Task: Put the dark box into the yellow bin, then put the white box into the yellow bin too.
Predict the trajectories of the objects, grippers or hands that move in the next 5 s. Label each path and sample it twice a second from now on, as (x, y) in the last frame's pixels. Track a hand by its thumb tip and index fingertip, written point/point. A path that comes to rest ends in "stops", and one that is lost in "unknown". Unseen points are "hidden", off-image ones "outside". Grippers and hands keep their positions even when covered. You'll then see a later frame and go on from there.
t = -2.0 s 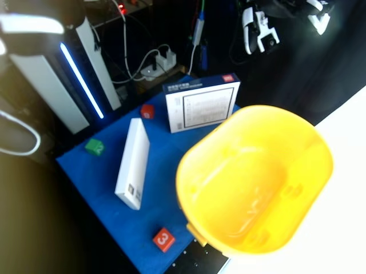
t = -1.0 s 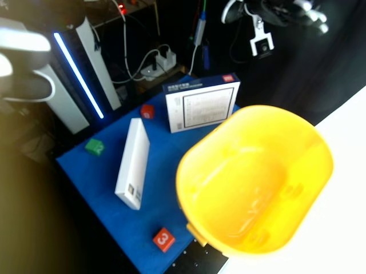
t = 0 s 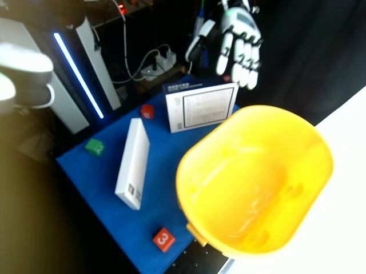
dark blue and white calculator box: (201, 103) (201, 103) (202, 104) (201, 101) (205, 99) (214, 80) (233, 44) (264, 31) (266, 58) (254, 109) (243, 136)
left robot hand: (50, 96)/(52, 66) (51, 95)/(51, 61) (50, 93)/(49, 59) (50, 90)/(47, 55) (50, 91)/(48, 55) (52, 89)/(51, 55) (54, 92)/(56, 63) (62, 91)/(73, 65) (71, 83)/(93, 46) (80, 88)/(112, 43) (94, 91)/(122, 46)
right robot hand: (188, 59)/(220, 73) (179, 70)/(212, 98) (190, 79)/(206, 105) (201, 82)/(199, 102) (206, 78)/(205, 98) (218, 56)/(218, 73) (245, 19)/(249, 37) (279, 6)/(291, 20) (274, 34)/(285, 49) (254, 77)/(272, 98) (250, 88)/(306, 110)

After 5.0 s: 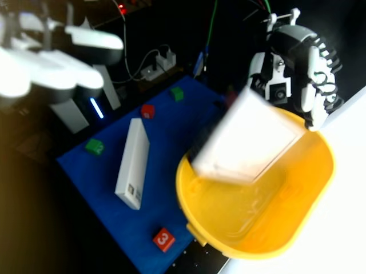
dark blue and white calculator box: (243, 136) (285, 198) (294, 203) stops
slim white box: (133, 164) (133, 164) (133, 164) (132, 164) (132, 164) (134, 164) (141, 155) (154, 129) (164, 111) (171, 110) (176, 119)
left robot hand: (94, 91)/(122, 46) (113, 143)/(159, 107) (117, 157)/(171, 128) (117, 163)/(159, 136) (117, 169)/(148, 144) (122, 171)/(145, 150) (129, 163)/(150, 145) (139, 145)/(164, 118) (147, 132)/(173, 100) (154, 129)/(180, 94) (160, 136)/(188, 100)
right robot hand: (250, 88)/(306, 110) (237, 114)/(279, 123) (233, 119)/(271, 133) (233, 118)/(269, 133) (232, 118)/(268, 133) (232, 117)/(269, 133) (232, 116)/(271, 131) (232, 115)/(272, 131) stops

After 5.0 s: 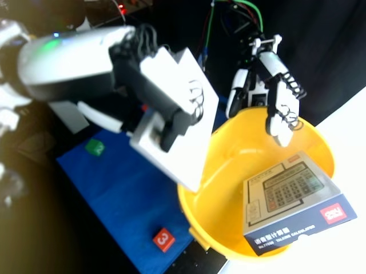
slim white box: (176, 119) (180, 131) (184, 143) (196, 148) (200, 148) (200, 148) (200, 148) (200, 148) (203, 153) (220, 178) (227, 190)
left robot hand: (160, 136)/(188, 100) (160, 148)/(189, 109) (159, 160)/(191, 119) (164, 143)/(249, 63) (167, 130)/(267, 42) (167, 138)/(266, 36) (130, 118)/(134, 23) (77, 159)/(121, 124) (127, 181)/(171, 156) (144, 200)/(182, 177) (148, 200)/(183, 176)
right robot hand: (230, 116)/(273, 134) (234, 73)/(300, 81) (238, 30)/(327, 28) (238, 22)/(339, 14) (239, 35)/(316, 46) (239, 36)/(308, 55) (228, 33)/(320, 30) (220, 35)/(306, 43) (227, 38)/(311, 48) (226, 41)/(308, 52) (225, 46)/(304, 58)

